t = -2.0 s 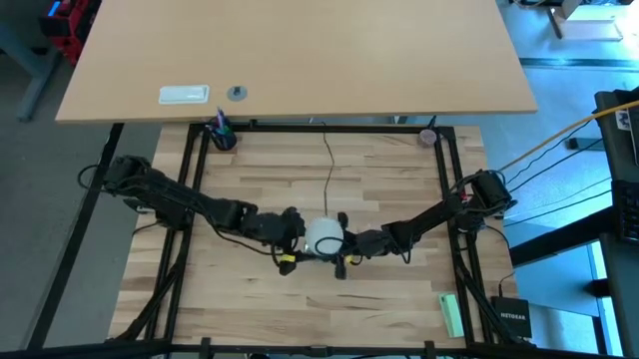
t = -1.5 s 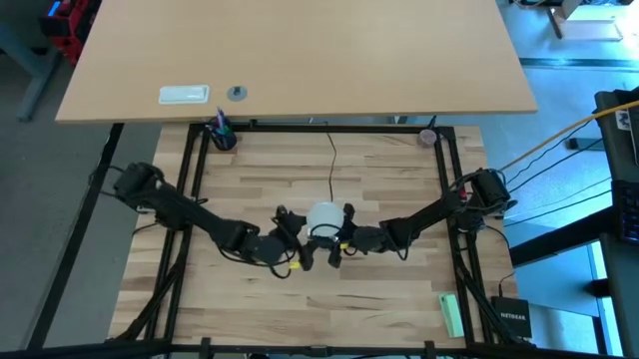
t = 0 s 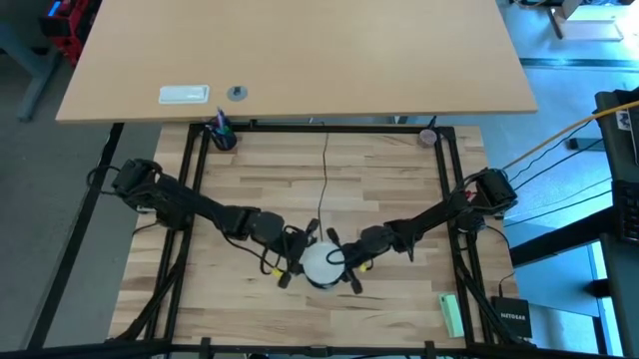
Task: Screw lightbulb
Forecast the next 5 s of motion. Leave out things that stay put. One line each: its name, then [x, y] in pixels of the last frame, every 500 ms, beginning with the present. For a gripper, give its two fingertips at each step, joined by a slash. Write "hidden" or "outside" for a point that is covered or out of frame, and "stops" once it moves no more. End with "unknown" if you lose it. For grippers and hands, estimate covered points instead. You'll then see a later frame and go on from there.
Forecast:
white light bulb: [323, 263] [323, 259] [320, 244] [316, 229] [317, 233] [321, 248] [321, 253] [323, 237] [321, 232] [319, 230] [320, 239]
round metal lamp base with cord: [321, 272] [319, 270] [322, 257] [324, 243] [321, 246] [316, 259] [316, 263] [319, 250] [322, 244] [323, 241] [319, 252]
robot's left gripper: [331, 266]/[326, 276] [330, 257]/[321, 277] [331, 259]/[324, 273] [323, 226]/[326, 235] [323, 228]/[328, 246] [322, 240]/[317, 263] [330, 259]/[318, 277] [329, 243]/[327, 253] [324, 221]/[329, 229] [315, 228]/[317, 250] [325, 248]/[316, 267]
robot's right gripper: [317, 283]/[312, 271] [313, 278]/[309, 265] [311, 271]/[309, 258] [310, 237]/[313, 226] [311, 236]/[314, 225] [307, 264]/[305, 252] [309, 270]/[306, 257] [305, 250]/[306, 237] [310, 232]/[314, 221] [307, 242]/[310, 230] [308, 268]/[305, 256]

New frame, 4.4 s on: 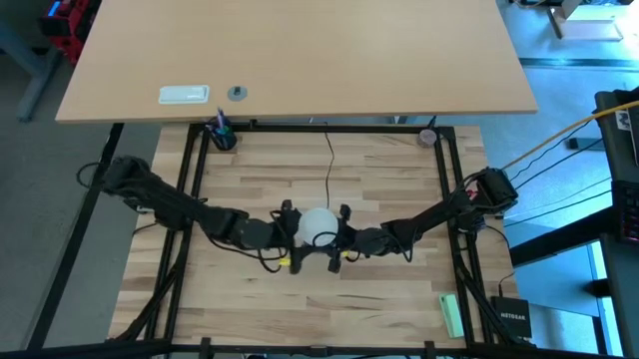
white light bulb: [318, 228] [320, 238] [322, 247] [319, 235] [317, 222] [317, 231] [322, 246] [323, 250] [319, 233] [315, 222] [318, 231]
round metal lamp base with cord: [323, 238] [320, 250] [317, 262] [319, 251] [324, 236] [322, 243] [317, 260] [316, 266] [318, 247] [321, 236] [318, 242]
robot's left gripper: [320, 227]/[324, 248] [322, 242]/[316, 262] [329, 259]/[319, 274] [326, 243]/[325, 252] [324, 219]/[328, 227] [314, 227]/[318, 247] [326, 242]/[318, 263] [329, 258]/[320, 271] [328, 239]/[328, 250] [322, 219]/[328, 227] [316, 230]/[320, 249]
robot's right gripper: [309, 237]/[312, 225] [307, 265]/[305, 252] [309, 271]/[305, 258] [307, 252]/[308, 240] [312, 230]/[317, 219] [309, 241]/[311, 229] [308, 269]/[305, 257] [308, 270]/[305, 257] [307, 248]/[308, 236] [312, 229]/[317, 218] [309, 238]/[312, 226]

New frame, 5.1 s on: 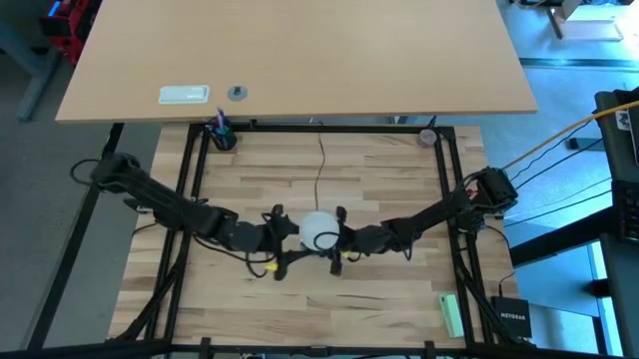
white light bulb: [318, 232] [324, 247] [326, 246] [322, 240] [319, 235] [326, 242] [326, 251] [326, 248] [323, 231] [323, 224] [323, 241]
round metal lamp base with cord: [318, 243] [316, 261] [315, 262] [317, 254] [319, 246] [316, 254] [316, 267] [316, 264] [320, 246] [321, 237] [316, 255]
robot's left gripper: [310, 234]/[312, 253] [326, 249]/[319, 266] [330, 255]/[327, 264] [320, 223]/[325, 231] [324, 223]/[332, 238] [320, 243]/[317, 265] [329, 257]/[320, 274] [328, 257]/[324, 266] [321, 220]/[326, 227] [320, 227]/[326, 245] [322, 239]/[319, 259]
robot's right gripper: [307, 245]/[308, 233] [307, 267]/[305, 254] [307, 266]/[305, 253] [308, 233]/[312, 222] [311, 231]/[315, 220] [306, 259]/[304, 247] [308, 271]/[304, 259] [306, 264]/[305, 252] [311, 226]/[316, 216] [310, 232]/[314, 221] [305, 260]/[303, 248]

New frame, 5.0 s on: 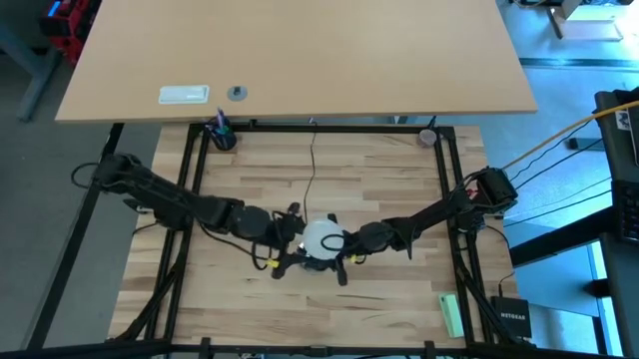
white light bulb: [323, 241] [321, 247] [320, 227] [318, 226] [327, 240] [323, 243] [321, 236] [322, 221] [320, 224] [317, 231] [313, 241]
round metal lamp base with cord: [316, 255] [315, 261] [318, 243] [318, 240] [315, 254] [314, 259] [314, 252] [316, 237] [316, 239] [316, 245] [316, 259]
robot's left gripper: [322, 239]/[319, 259] [331, 256]/[323, 269] [326, 225]/[329, 234] [325, 228]/[331, 245] [319, 241]/[315, 263] [332, 253]/[321, 271] [322, 228]/[323, 239] [325, 220]/[330, 228] [321, 225]/[325, 234] [321, 229]/[324, 238] [323, 241]/[323, 252]
robot's right gripper: [305, 260]/[303, 248] [306, 263]/[304, 250] [306, 234]/[310, 223] [310, 232]/[314, 221] [304, 256]/[303, 244] [305, 262]/[303, 249] [304, 242]/[306, 230] [311, 228]/[315, 218] [310, 248]/[315, 223] [325, 249]/[327, 222] [334, 268]/[327, 240]

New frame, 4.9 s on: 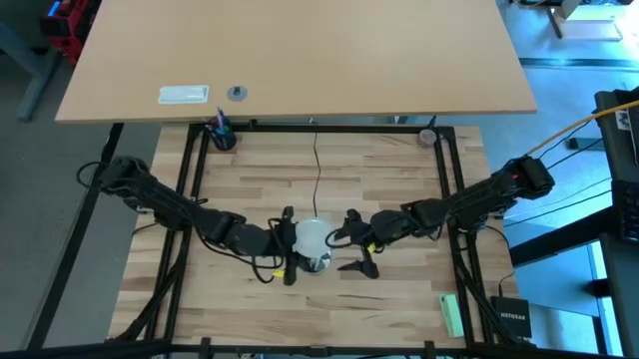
white light bulb: [313, 239] [312, 248] [310, 252] [311, 227] [312, 226] [313, 232] [315, 238] [316, 239] [313, 222] [315, 233] [322, 251]
round metal lamp base with cord: [316, 256] [318, 268] [318, 272] [320, 244] [319, 243] [317, 250] [315, 256] [315, 257] [319, 241] [316, 251] [317, 268]
robot's left gripper: [323, 241]/[324, 251] [326, 253]/[324, 264] [326, 256]/[323, 268] [323, 231]/[325, 241] [320, 212]/[326, 220] [311, 226]/[318, 246] [316, 233]/[315, 256] [322, 247]/[319, 258] [314, 217]/[320, 226] [315, 224]/[321, 234] [330, 255]/[328, 267]
robot's right gripper: [336, 268]/[330, 240] [328, 284]/[312, 255] [320, 279]/[310, 260] [311, 250]/[310, 238] [313, 229]/[316, 217] [312, 234]/[314, 223] [313, 258]/[310, 246] [313, 259]/[310, 247] [310, 234]/[313, 222] [313, 245]/[313, 225] [329, 274]/[317, 253]

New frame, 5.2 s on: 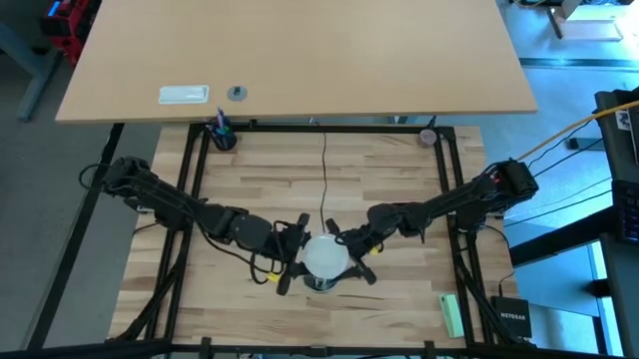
white light bulb: [326, 257] [324, 248] [321, 214] [318, 236] [323, 246] [320, 233] [318, 220] [322, 240] [323, 243] [321, 215] [315, 211]
round metal lamp base with cord: [321, 274] [319, 263] [330, 232] [320, 252] [327, 265] [327, 253] [328, 241] [329, 262] [330, 265] [333, 234] [330, 229]
robot's left gripper: [332, 258]/[329, 270] [329, 246]/[329, 258] [321, 215]/[327, 224] [328, 246]/[327, 258] [332, 249]/[330, 261] [323, 204]/[329, 213] [324, 213]/[329, 223] [335, 249]/[332, 261] [334, 248]/[332, 260] [323, 201]/[329, 210] [321, 209]/[326, 219]
robot's right gripper: [327, 283]/[314, 264] [316, 263]/[312, 251] [313, 224]/[316, 213] [335, 264]/[325, 236] [328, 273]/[318, 256] [318, 210]/[323, 199] [322, 239]/[322, 214] [333, 276]/[318, 251] [329, 268]/[323, 257] [322, 208]/[326, 198] [324, 234]/[325, 209]

